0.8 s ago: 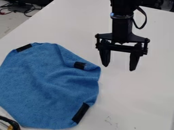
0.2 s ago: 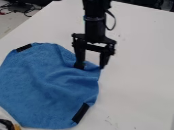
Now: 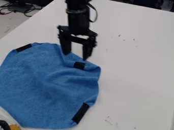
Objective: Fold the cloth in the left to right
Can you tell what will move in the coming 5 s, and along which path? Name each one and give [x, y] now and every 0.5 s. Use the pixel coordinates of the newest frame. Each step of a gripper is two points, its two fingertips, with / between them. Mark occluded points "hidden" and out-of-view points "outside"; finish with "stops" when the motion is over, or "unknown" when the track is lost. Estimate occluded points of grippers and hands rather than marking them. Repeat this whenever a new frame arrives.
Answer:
blue cloth with black tape: [45, 85] [45, 85] [45, 85] [45, 85] [45, 85] [45, 85] [46, 86] [50, 88] [54, 91] [55, 94] [57, 96]
black robot gripper: [66, 55]/[85, 60] [39, 43]/[53, 48] [21, 39]/[33, 43] [19, 46]/[28, 49] [18, 50]/[25, 52] [20, 52]/[24, 53] [25, 53]/[27, 54] [35, 55]/[37, 56] [45, 57]/[47, 58] [60, 71]/[62, 72] [70, 83]/[75, 85]

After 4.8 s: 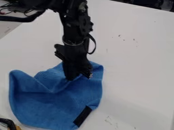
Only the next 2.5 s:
blue cloth with black tape: [57, 96] [58, 96] [60, 96] stops
black robot gripper: [69, 80]/[71, 80] [72, 88]/[80, 93] [76, 97]/[88, 106] [67, 80]/[81, 87] [58, 63]/[73, 68] [48, 46]/[66, 49]

